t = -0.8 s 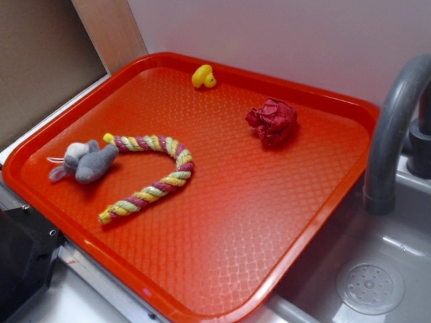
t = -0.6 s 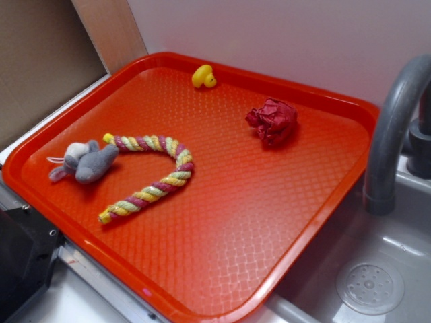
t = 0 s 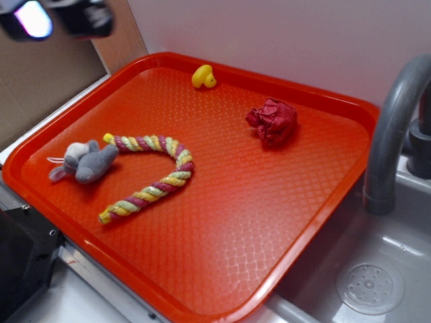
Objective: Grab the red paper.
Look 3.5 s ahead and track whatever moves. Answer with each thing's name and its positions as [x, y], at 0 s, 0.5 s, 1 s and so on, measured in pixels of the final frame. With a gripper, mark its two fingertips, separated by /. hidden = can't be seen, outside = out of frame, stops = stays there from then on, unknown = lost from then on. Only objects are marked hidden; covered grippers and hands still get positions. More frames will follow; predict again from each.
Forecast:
crumpled red paper: [273, 121] [273, 121] [273, 121] [272, 121] [276, 118] [246, 114] [190, 61] [121, 36]
robot's right gripper: [44, 32]/[93, 28] [160, 63]/[211, 46] [211, 94]/[262, 81] [244, 121]/[294, 110] [261, 127]/[307, 120] [235, 121]/[276, 122] [182, 66]/[221, 71] [104, 31]/[131, 38]

